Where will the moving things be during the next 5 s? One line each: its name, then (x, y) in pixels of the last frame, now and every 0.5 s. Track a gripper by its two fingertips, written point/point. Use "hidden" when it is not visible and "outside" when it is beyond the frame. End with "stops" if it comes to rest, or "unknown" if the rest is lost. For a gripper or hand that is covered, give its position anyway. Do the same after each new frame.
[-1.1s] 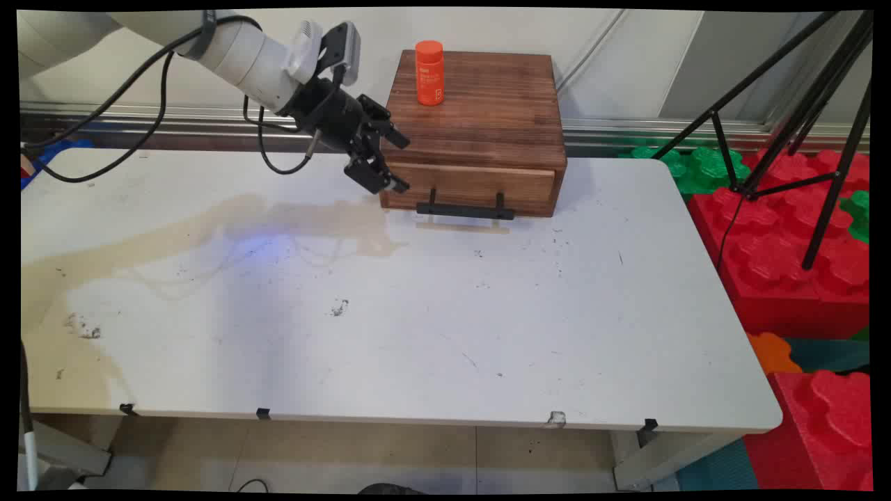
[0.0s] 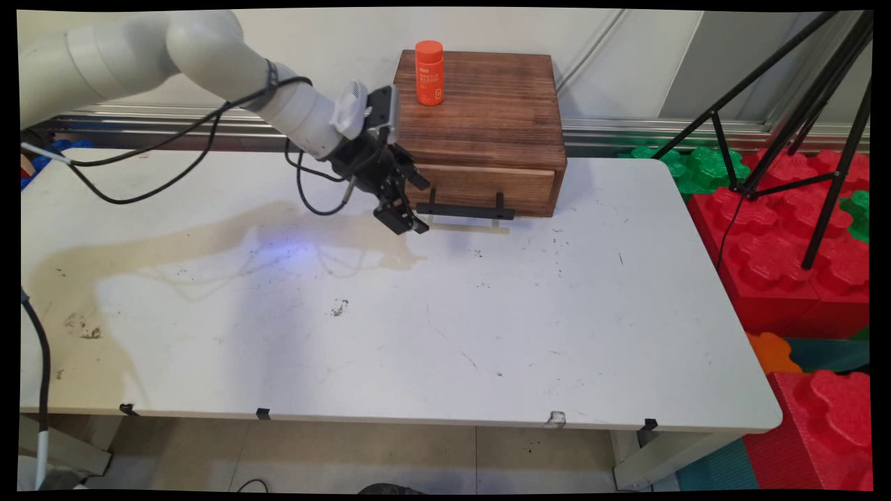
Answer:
wooden drawer with black handle: (469, 153) (469, 153) (469, 153) (469, 156) (469, 160) (469, 167) (469, 173) (469, 181) (468, 190) (468, 200) (468, 210)
yellow striped toy: hidden hidden hidden hidden hidden hidden hidden (495, 172) (493, 179) (491, 186) (491, 193)
small blue box: hidden hidden hidden hidden hidden hidden hidden (452, 184) (451, 193) (450, 202) (449, 212)
black robot gripper: (427, 185)/(427, 228) (443, 192)/(443, 235) (454, 199)/(452, 242) (459, 206)/(456, 250) (463, 214)/(459, 259) (466, 222)/(461, 269) (468, 231)/(464, 280) (470, 241)/(465, 291) (470, 253)/(464, 305) (470, 265)/(462, 318) (468, 278)/(459, 333)

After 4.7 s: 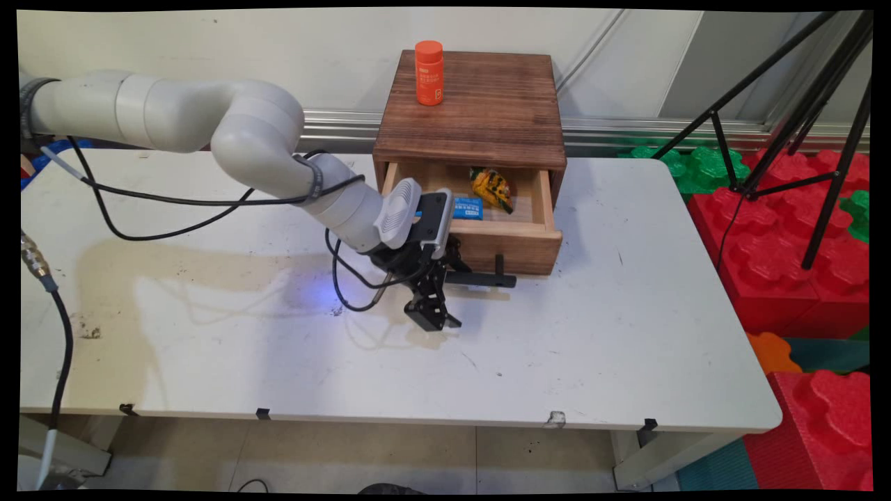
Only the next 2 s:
wooden drawer with black handle: (468, 205) (468, 215) (468, 224) (468, 233) (468, 240)
yellow striped toy: (491, 189) (490, 197) (490, 206) (490, 214) (490, 221)
small blue box: (450, 206) (448, 218) (447, 228) (446, 239) (445, 247)
black robot gripper: (469, 271)/(461, 324) (468, 284)/(458, 340) (467, 297)/(457, 354) (466, 309)/(455, 367) (467, 319)/(455, 379)

